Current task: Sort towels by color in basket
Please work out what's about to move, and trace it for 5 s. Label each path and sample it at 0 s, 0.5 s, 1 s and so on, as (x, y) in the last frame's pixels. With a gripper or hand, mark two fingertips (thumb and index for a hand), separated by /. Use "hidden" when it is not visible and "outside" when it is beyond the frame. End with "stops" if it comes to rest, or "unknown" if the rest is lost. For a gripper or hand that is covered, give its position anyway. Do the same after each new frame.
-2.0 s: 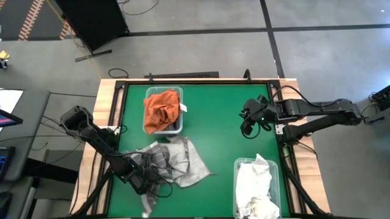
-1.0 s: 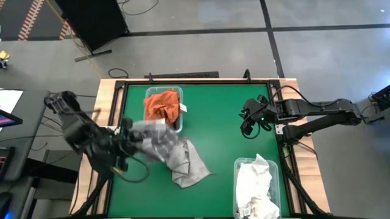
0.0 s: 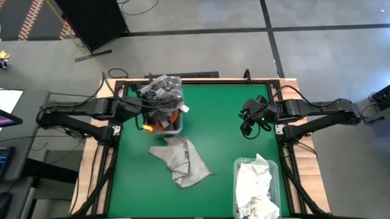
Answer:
gray plaid towel: (161, 99) (165, 104) (165, 109) (165, 109) (165, 106) stops
robot's left gripper: (160, 95)/(160, 96) (163, 111)/(163, 112) (167, 122)/(167, 123) (170, 119)/(170, 123) (167, 111)/(168, 119) (164, 108)/(165, 117) (168, 124)/(167, 134) (172, 152)/(168, 163) (180, 156)/(174, 168) (185, 156)/(179, 169) (182, 165)/(177, 174)

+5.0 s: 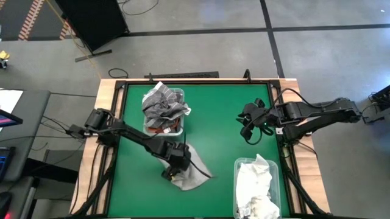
gray plaid towel: (164, 106) (164, 106) (164, 106) (164, 106) (164, 106) (165, 107) (165, 109) (165, 110) (164, 112) stops
light gray towel: (185, 166) (186, 168) (178, 155) (169, 125) (157, 104) (153, 103) (156, 105) (158, 106) stops
robot's left gripper: (182, 165)/(177, 174) (178, 171)/(177, 173) (177, 156)/(176, 157) (167, 125)/(167, 127) (143, 98)/(144, 100) (147, 102)/(148, 104) (171, 107)/(171, 109) (176, 106)/(176, 107) (172, 113)/(172, 114) (171, 118)/(171, 120) (171, 110)/(171, 119)
robot's right gripper: (236, 120)/(238, 116) (236, 120)/(238, 116) (235, 122)/(237, 118) (235, 122)/(237, 118) (235, 121)/(237, 118) (233, 118)/(234, 115) (230, 120)/(232, 116) (226, 127)/(228, 123) stops

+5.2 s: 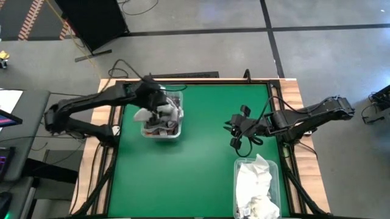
robot's left gripper: (169, 107)/(169, 116) (153, 104)/(153, 114) (161, 108)/(161, 118) (166, 115)/(166, 124) (161, 105)/(161, 115) (145, 105)/(145, 115) (141, 114)/(141, 124) (141, 114)/(141, 124) (141, 110)/(141, 120) (149, 111)/(150, 120) (151, 111)/(151, 120)
robot's right gripper: (224, 127)/(225, 123) (229, 122)/(230, 117) (231, 120)/(233, 116) (230, 121)/(232, 117) (233, 120)/(234, 116) (248, 115)/(249, 110) (256, 114)/(257, 110) (265, 112)/(266, 108) (261, 114)/(261, 110) (254, 119)/(254, 115) (250, 122)/(250, 119)

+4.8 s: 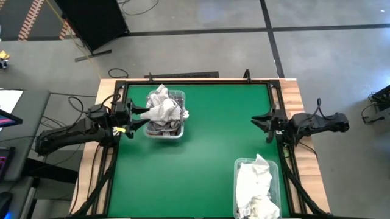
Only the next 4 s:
human hand: outside outside outside outside outside outside (0, 208)/(3, 200) (0, 198)/(8, 192) (0, 198)/(6, 193)
robot's left gripper: (151, 111)/(151, 120) (151, 112)/(151, 121) (151, 120)/(152, 128) stops

